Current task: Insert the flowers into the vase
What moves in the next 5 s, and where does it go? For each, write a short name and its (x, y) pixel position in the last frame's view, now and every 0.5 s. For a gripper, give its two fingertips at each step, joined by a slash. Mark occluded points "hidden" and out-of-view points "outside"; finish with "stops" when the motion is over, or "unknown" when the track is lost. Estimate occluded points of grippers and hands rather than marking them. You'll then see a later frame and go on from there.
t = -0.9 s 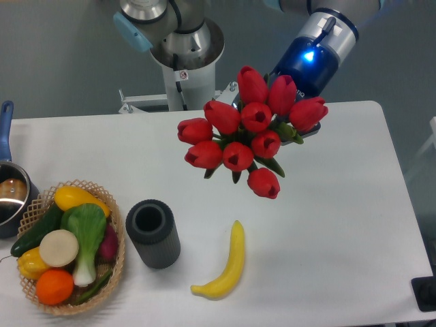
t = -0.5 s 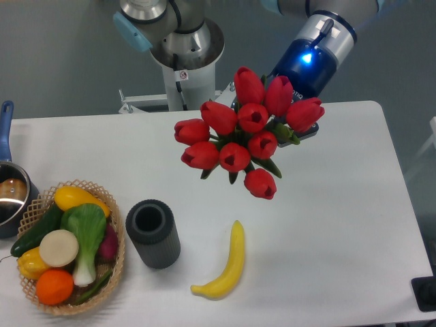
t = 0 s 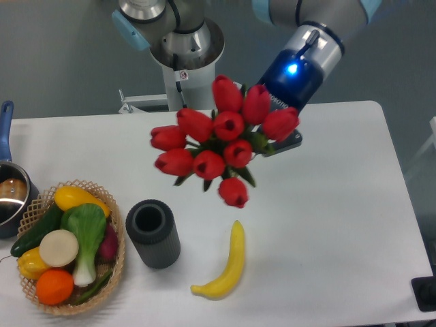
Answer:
red tulip bouquet: (222, 141) (169, 146) (150, 137) (142, 152) (140, 163) (143, 173) (146, 182) (143, 191) (143, 193) (145, 197) (146, 201)
gripper: (232, 170)/(222, 163) (191, 181)/(183, 173) (159, 176)/(152, 167) (145, 190)/(140, 182) (150, 200)/(144, 192) (149, 207)/(144, 199) (150, 211)/(145, 203) (147, 216)/(142, 208) (147, 217)/(142, 209) (150, 220)/(145, 213) (151, 223)/(146, 215)

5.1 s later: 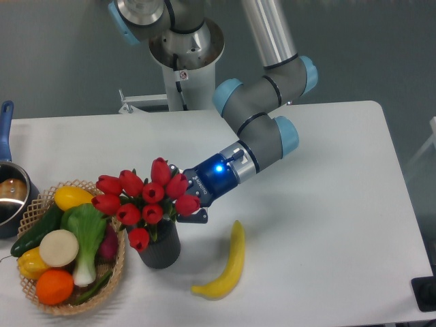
red tulip bouquet: (146, 202) (149, 203) (151, 205) (161, 202) (166, 195) (165, 185) (164, 187) (146, 209) (140, 216) (144, 211) (149, 209)
gripper: (151, 222)/(146, 215) (153, 224)/(148, 216) (154, 226)/(148, 216) (157, 229)/(147, 213) (158, 229)/(147, 212) (163, 233)/(145, 205) (167, 237)/(148, 208) (170, 233)/(148, 198) (164, 234)/(142, 199) (181, 225)/(157, 192) (237, 197)/(208, 172)

